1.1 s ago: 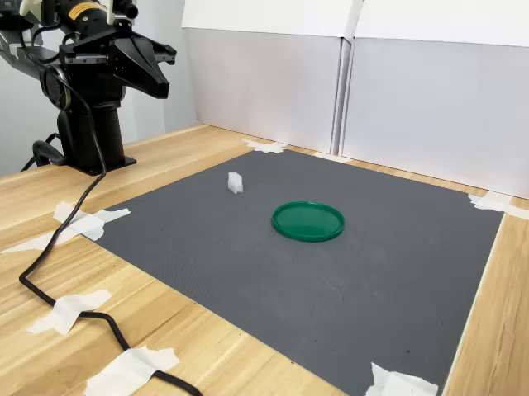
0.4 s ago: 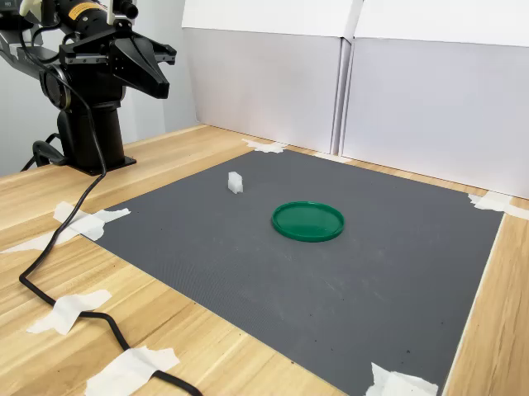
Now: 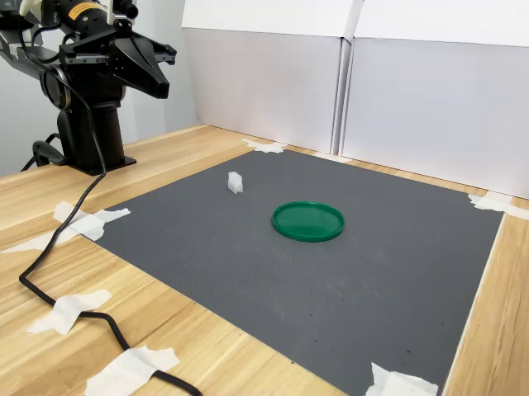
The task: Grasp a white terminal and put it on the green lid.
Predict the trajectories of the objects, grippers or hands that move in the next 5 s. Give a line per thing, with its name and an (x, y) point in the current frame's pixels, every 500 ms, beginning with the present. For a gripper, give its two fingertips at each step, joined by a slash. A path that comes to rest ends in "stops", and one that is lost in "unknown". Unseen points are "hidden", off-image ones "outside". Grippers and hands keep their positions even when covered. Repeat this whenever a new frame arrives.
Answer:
black robot gripper: (161, 97)/(166, 96) (161, 97)/(166, 96) (161, 97)/(166, 96) (153, 78)/(159, 77) (147, 83)/(155, 81) (159, 116)/(169, 114) (180, 112)/(189, 110) (192, 115)/(218, 101) (214, 138)/(237, 121) (215, 174)/(240, 155) (223, 189)/(246, 170)

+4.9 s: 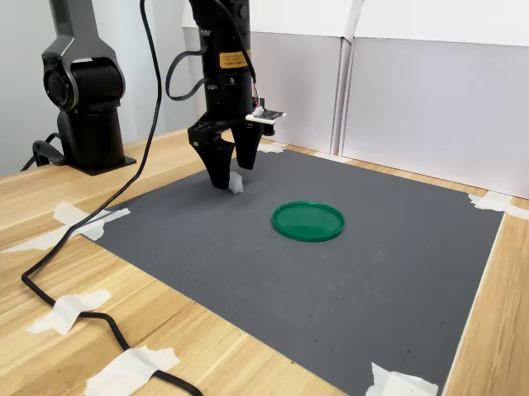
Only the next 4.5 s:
white terminal block: (236, 182) (236, 182) (236, 180) (238, 175) (270, 176) (307, 202) (305, 210) stops
black robot gripper: (222, 188)/(246, 169) (227, 191)/(246, 175) (232, 189)/(247, 177) (238, 182)/(247, 175) (274, 181)/(280, 176) (313, 207)/(318, 202) (312, 215)/(317, 209) (326, 157)/(340, 140) (211, 87)/(218, 81) (171, 96)/(176, 94)

